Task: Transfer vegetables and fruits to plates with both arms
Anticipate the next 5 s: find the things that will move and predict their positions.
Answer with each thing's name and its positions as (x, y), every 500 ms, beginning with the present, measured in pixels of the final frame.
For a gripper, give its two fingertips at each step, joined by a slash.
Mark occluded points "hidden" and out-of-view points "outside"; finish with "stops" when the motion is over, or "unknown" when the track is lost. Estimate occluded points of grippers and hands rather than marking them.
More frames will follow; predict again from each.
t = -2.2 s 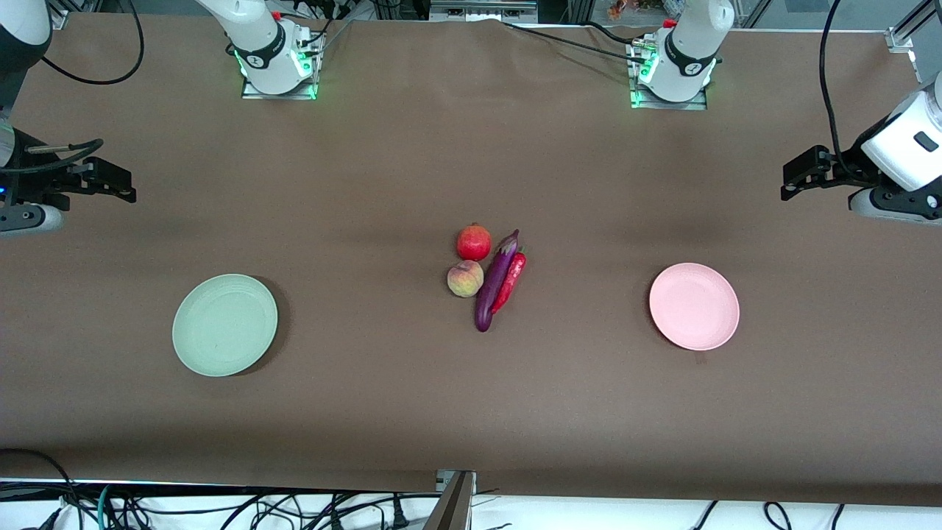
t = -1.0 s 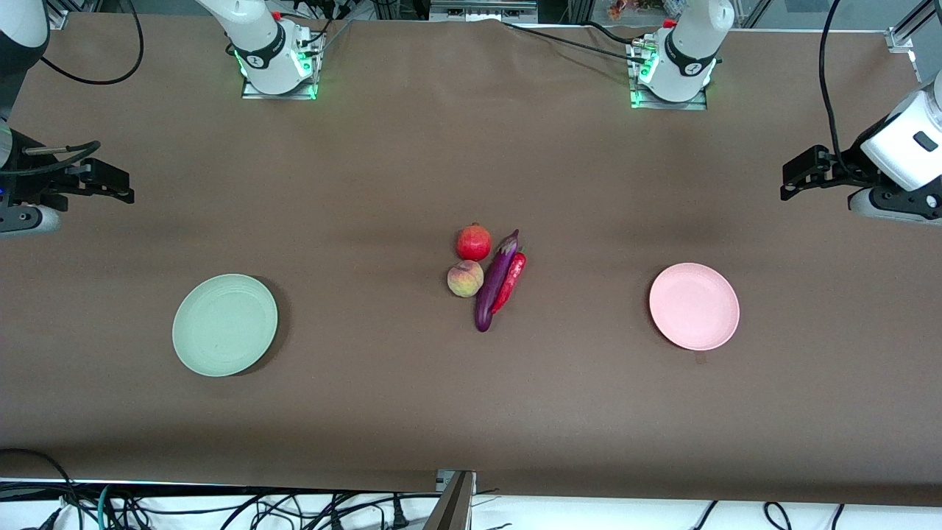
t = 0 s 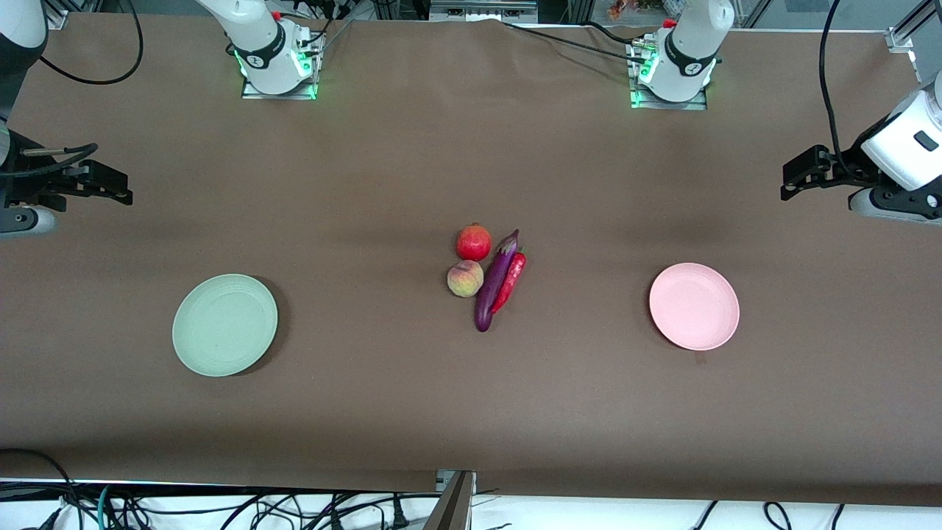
robot's right gripper: (67, 205)/(127, 199) (68, 208)/(128, 203) (72, 215)/(131, 210) (77, 217)/(135, 211) (79, 217)/(137, 211) (99, 227)/(154, 221) (181, 239)/(232, 236) (301, 249)/(346, 255) (415, 245)/(453, 259) (446, 246)/(483, 261) (458, 242)/(493, 255)

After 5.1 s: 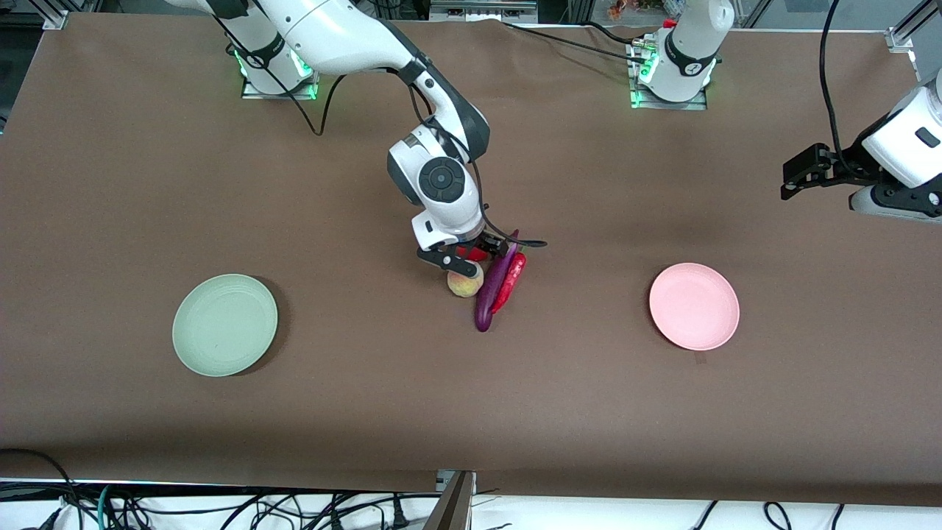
red pomegranate: (473, 243) (473, 243) (473, 243) (473, 243) (401, 262) (328, 282) (250, 310) (216, 327) (208, 332) stops
robot's left gripper: (785, 194)/(847, 202) (777, 193)/(837, 203) (744, 211)/(800, 221) (729, 221)/(781, 232) (661, 219)/(710, 227) (565, 271)/(606, 273) (513, 273)/(551, 273) (499, 272)/(536, 272) (490, 275)/(527, 277) (512, 296)/(548, 295) (502, 289)/(539, 289)
robot's right gripper: (458, 242)/(494, 255) (458, 241)/(494, 252) (456, 238)/(492, 249) (459, 239)/(490, 247) (427, 236)/(461, 243) (320, 273)/(357, 274) (221, 309)/(256, 306) (199, 328)/(234, 325) (186, 331)/(221, 329) stops

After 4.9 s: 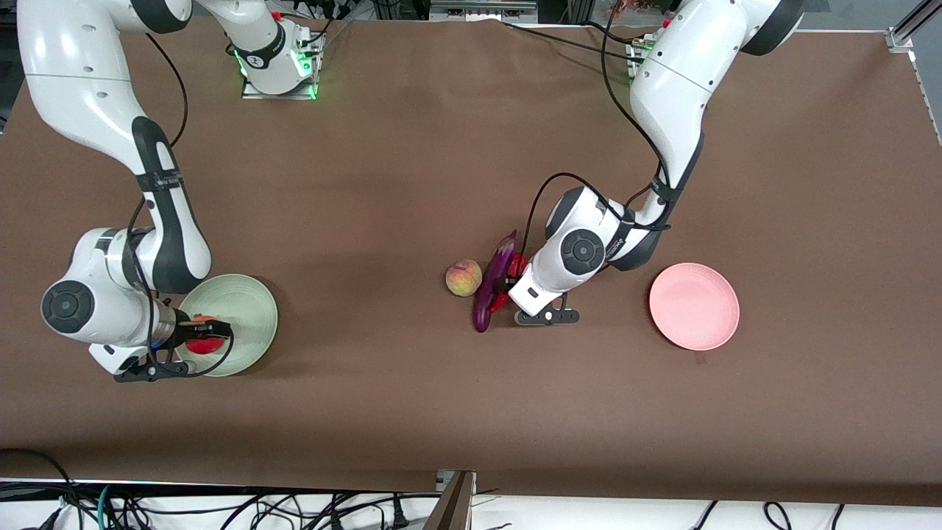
yellow-pink peach: (464, 277) (452, 266) (441, 255) (436, 250) (436, 250) hidden hidden (372, 277) (344, 288) (302, 304) (260, 321)
purple eggplant: (493, 283) (489, 280) (485, 278) (483, 277) (483, 277) (483, 277) (483, 277) (483, 277) (532, 282) (606, 290) (681, 298)
red chili pepper: (509, 281) hidden hidden hidden hidden (672, 302) stops
robot's left gripper: (503, 290)/(540, 289) (488, 276)/(523, 277) (506, 285)/(517, 285) (562, 295)/(574, 297) (687, 291)/(698, 295) (664, 285)/(692, 296) (575, 278)/(609, 287) (478, 262)/(514, 262) (463, 268)/(495, 268) (489, 289)/(504, 291) (638, 300)/(646, 304)
robot's right gripper: (182, 338)/(224, 334) (220, 331)/(261, 330) (272, 319)/(312, 322) (353, 288)/(392, 297) (405, 262)/(443, 271) (417, 253)/(454, 261) (420, 245)/(456, 251) (394, 261)/(429, 266) (279, 298)/(316, 296) (226, 318)/(264, 315) (223, 326)/(260, 323)

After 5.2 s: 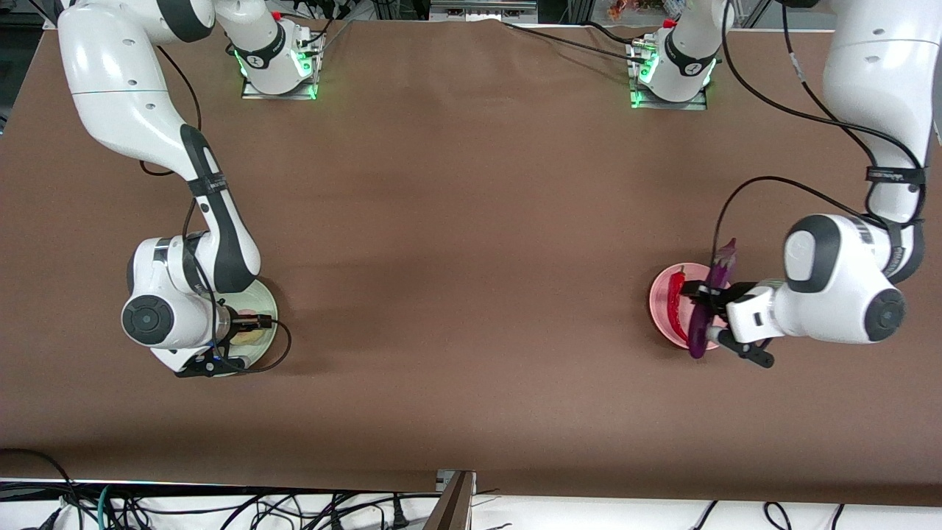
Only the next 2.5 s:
robot's left gripper: (687, 298)/(689, 299) (684, 290)/(686, 291) (686, 289)/(708, 299) (700, 241)/(740, 256) (751, 153)/(810, 168) (778, 178)/(833, 180)
robot's right gripper: (223, 327)/(261, 324) (195, 323)/(240, 320) (151, 274)/(206, 270) (128, 206)/(186, 202) (84, 178)/(144, 177) (86, 176)/(146, 175)

